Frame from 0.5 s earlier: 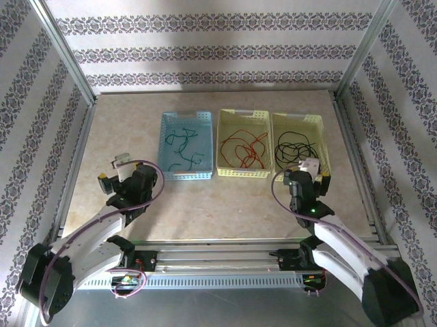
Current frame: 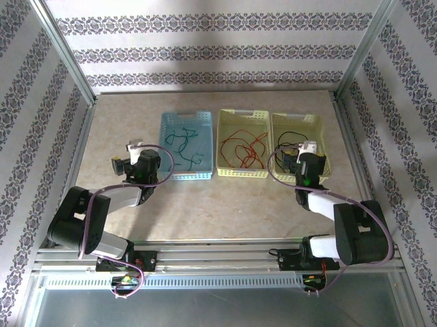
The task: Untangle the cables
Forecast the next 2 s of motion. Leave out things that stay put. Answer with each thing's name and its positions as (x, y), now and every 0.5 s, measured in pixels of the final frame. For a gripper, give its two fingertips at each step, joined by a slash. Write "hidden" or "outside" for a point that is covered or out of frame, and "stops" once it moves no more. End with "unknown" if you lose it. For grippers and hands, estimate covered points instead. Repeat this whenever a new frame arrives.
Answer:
robot's left gripper: (117, 158)/(141, 152) (122, 155)/(146, 151) (120, 157)/(145, 153) (126, 153)/(150, 151) (126, 152)/(150, 151)
robot's right gripper: (290, 153)/(314, 155) (281, 153)/(304, 153) (281, 151)/(304, 151) (282, 150)/(305, 151) (283, 147)/(306, 148)

